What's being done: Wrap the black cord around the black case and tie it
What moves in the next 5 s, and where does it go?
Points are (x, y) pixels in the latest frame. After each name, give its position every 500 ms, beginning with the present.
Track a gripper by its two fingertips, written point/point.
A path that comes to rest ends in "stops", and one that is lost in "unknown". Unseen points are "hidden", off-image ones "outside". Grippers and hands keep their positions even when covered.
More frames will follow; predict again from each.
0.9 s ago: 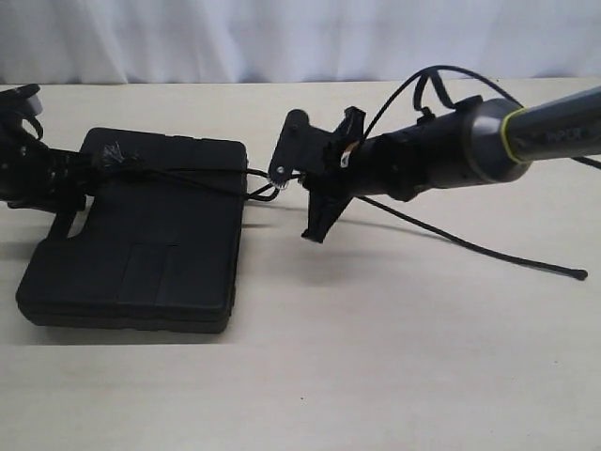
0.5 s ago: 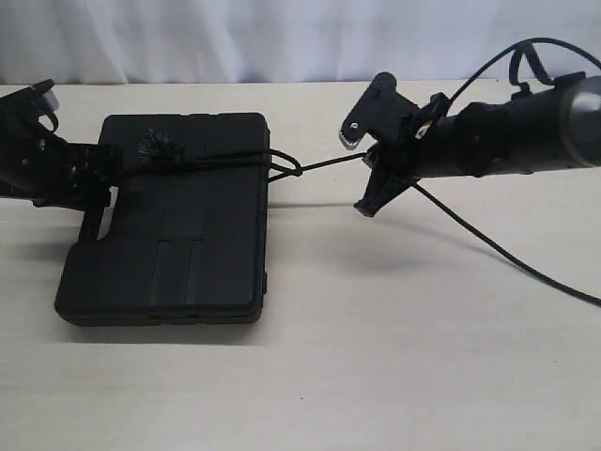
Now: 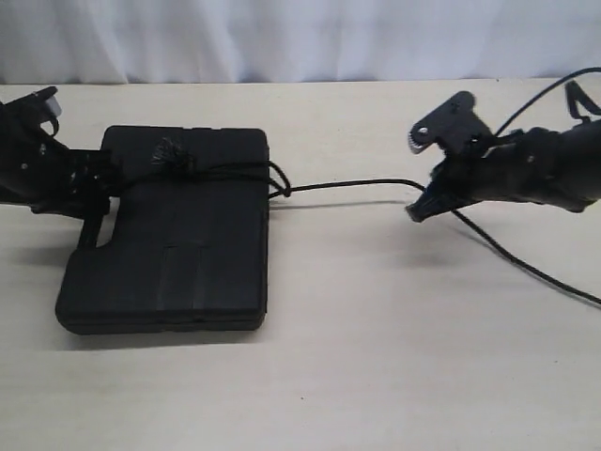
black plastic case: (173, 230) (194, 217) (260, 217) (284, 232) stops
black cord: (305, 188) (324, 192) (364, 189) (387, 198) stops
robot's left gripper: (97, 210)/(110, 206) (123, 190)/(136, 187) (185, 192)/(198, 190) (224, 193)/(253, 199) (126, 112)/(126, 112) (28, 117)/(29, 118) outside outside stops
robot's right gripper: (432, 180)/(435, 178) (468, 207)/(471, 206) (472, 177)/(476, 177) (458, 227)/(461, 227) (524, 224)/(528, 223) (581, 216)/(585, 214) outside outside outside outside outside

